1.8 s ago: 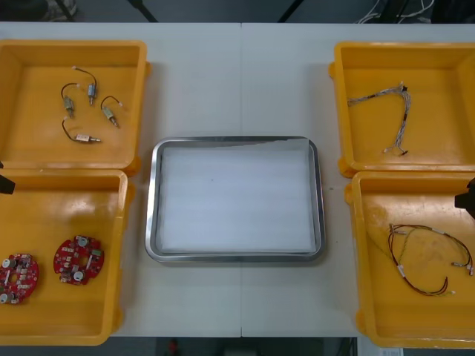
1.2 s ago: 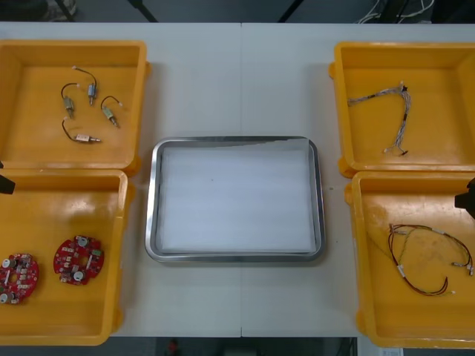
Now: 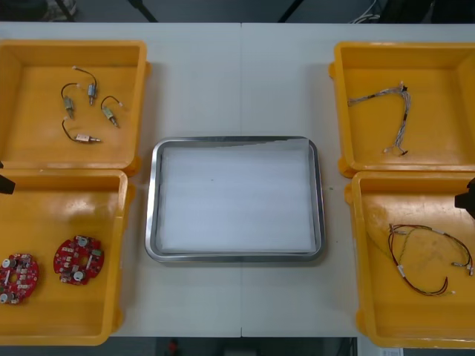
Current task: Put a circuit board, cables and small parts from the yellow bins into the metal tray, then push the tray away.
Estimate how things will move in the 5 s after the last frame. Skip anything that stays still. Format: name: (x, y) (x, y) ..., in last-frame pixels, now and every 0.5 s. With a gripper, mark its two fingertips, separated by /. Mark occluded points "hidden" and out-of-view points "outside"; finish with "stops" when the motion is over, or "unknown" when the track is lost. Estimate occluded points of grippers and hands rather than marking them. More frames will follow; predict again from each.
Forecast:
red, black and yellow cable: (433, 241) (433, 241) (433, 241) (433, 241) (433, 241) (433, 241) (433, 241) (433, 241) (433, 241) (437, 235) (443, 228)
robot's left gripper: (13, 189)/outside (13, 189)/outside (15, 195)/outside (15, 200)/outside (16, 209)/outside (6, 222)/outside outside (9, 239)/outside (15, 251)/outside (22, 258)/outside (16, 259)/(4, 261)
robot's right gripper: (456, 203)/outside (456, 203)/outside (456, 203)/outside (458, 196)/outside (459, 216)/outside outside (462, 232)/outside (447, 236)/(467, 226) (436, 234)/(455, 224) (434, 238)/(450, 229) (444, 233)/(444, 233)

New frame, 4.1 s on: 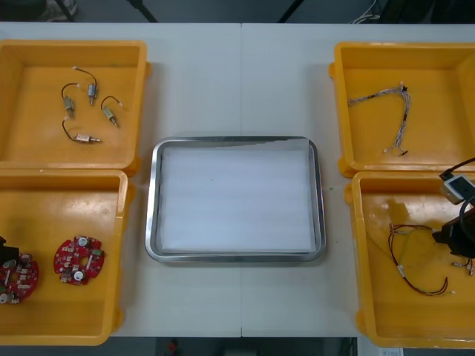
red round circuit board: (16, 279) (15, 278) (15, 277) (14, 277) (6, 263) (10, 229) (58, 195) (118, 190) (174, 208) (197, 218) (197, 219)
red, black and yellow cable: (433, 241) (438, 234) (444, 227) (450, 220) (450, 187) (446, 162) (444, 166) (441, 171) stops
robot's left gripper: (17, 253)/outside (22, 259)/outside (14, 260)/(7, 261) (15, 258)/(7, 259) outside outside (67, 173)/(59, 172) (131, 167)/(123, 164) (181, 188)/(174, 186) (201, 201)/(195, 198) (204, 205)/(194, 200)
robot's right gripper: (434, 236)/(452, 225) (438, 235)/(448, 230) (444, 237)/(444, 237) (474, 229)/outside outside outside outside (472, 176)/(473, 176) stops

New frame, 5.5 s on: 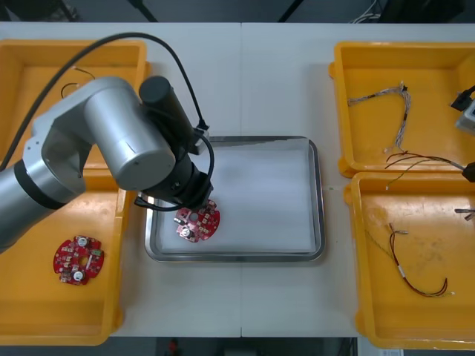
red, black and yellow cable: (433, 172) (420, 171) (369, 179) (315, 189) (282, 211) (272, 223) (260, 223) stops
small metal solenoid with wire: (68, 102) hidden (68, 102) (68, 102) (68, 102) (68, 102) (69, 102) (69, 101) (66, 94) (71, 88) (96, 96)
robot's left gripper: (201, 202)/(179, 194) (177, 151)/(151, 147) (123, 105)/(96, 107) (79, 86)/(54, 89) (68, 80)/(45, 87) (74, 94)/(53, 100) (81, 104)/(64, 108) (77, 109)/(71, 110) (66, 95)/(60, 96) (75, 84)/(68, 84) (102, 90)/(94, 91)
robot's right gripper: (464, 175)/(465, 175) (453, 171)/(453, 171) (391, 171)/(391, 171) (329, 174)/(329, 174) (302, 202)/(302, 202) (287, 211)/(287, 210) (273, 211)/(273, 211) (266, 215)/(266, 214) (268, 224)/(267, 200) (291, 201)/(293, 174) (321, 145)/(335, 118)

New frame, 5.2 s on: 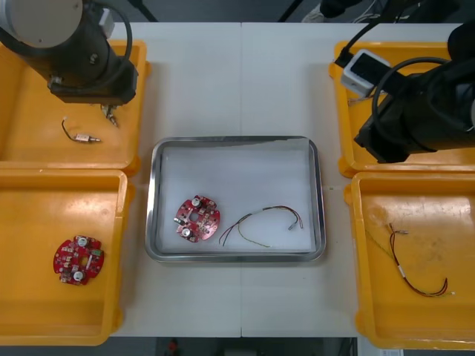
small metal solenoid with wire: (112, 103) (159, 143) (176, 161) (186, 171) stops
grey wire bundle: hidden (402, 122) (402, 122) (402, 122) (402, 122) (402, 122) (402, 122) (404, 122) (409, 119) (399, 84) (375, 64)
robot's left gripper: (118, 102)/(110, 102) (163, 143)/(156, 143) (186, 167)/(179, 166) (189, 174)/(183, 173) (197, 173)/(175, 170) (194, 172)/(170, 168) (159, 136)/(132, 137) (109, 110)/(83, 119) (85, 109)/(61, 121) (79, 111)/(59, 126) (81, 123)/(64, 137)
robot's right gripper: (356, 141)/(375, 118) (409, 122)/(435, 106) (433, 113)/(461, 105) (417, 101)/(444, 105) (410, 92)/(433, 98) (400, 114)/(422, 121) (392, 124)/(412, 131) (401, 127)/(401, 127) (411, 121)/(411, 121) (421, 75)/(421, 75) (379, 65)/(379, 64)

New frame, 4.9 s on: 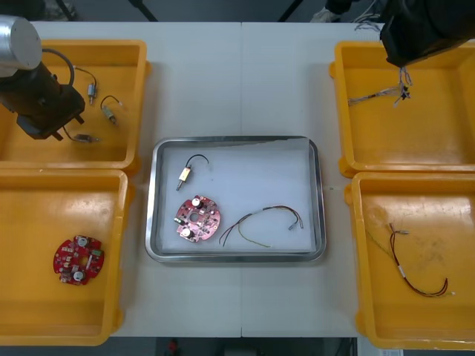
grey wire bundle: (390, 56) (318, 100) (272, 151) (256, 170) (256, 177) stops
small metal solenoid with wire: (80, 136) (80, 136) (80, 136) (81, 138) (83, 140) (77, 132) (74, 123) (93, 119) (151, 138) (177, 156) (198, 171)
robot's left gripper: (81, 123)/(63, 137) (87, 126)/(70, 141) (88, 136)/(72, 151) (88, 138)/(78, 148) (87, 140)/(82, 144) (84, 132)/(79, 137) (68, 119)/(62, 123) (100, 115)/(92, 118) (161, 135)/(153, 135) (197, 156)/(190, 156) (203, 169)/(196, 169)
robot's right gripper: (394, 59)/(395, 58) (324, 98)/(324, 98) (270, 147)/(270, 147) (257, 169)/(257, 169) (257, 183)/(261, 163) (272, 181)/(277, 157) (282, 136)/(300, 115) (342, 125)/(347, 123) (424, 149)/(427, 149) (453, 187)/outside (457, 206)/outside

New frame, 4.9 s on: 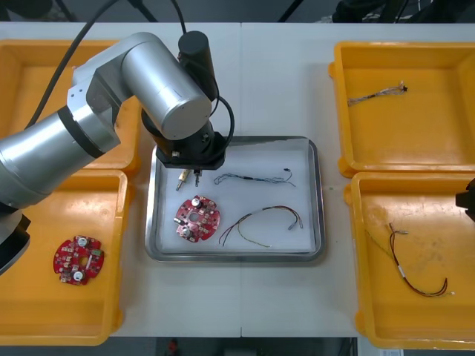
robot's left gripper: (203, 167)/(197, 167) (209, 170)/(190, 170) (210, 169)/(187, 168) (190, 146)/(164, 147) (120, 128)/(92, 127) (38, 150)/(8, 155) (10, 194)/outside (8, 198)/outside stops
robot's right gripper: (457, 202)/outside (451, 222)/outside (451, 227)/outside (444, 228)/(473, 226) (392, 221)/(415, 209) (319, 244)/(335, 220) (261, 260)/(272, 233) (237, 269)/(240, 241) (236, 276)/(238, 250) (234, 273)/(235, 251) (232, 252)/(232, 244)

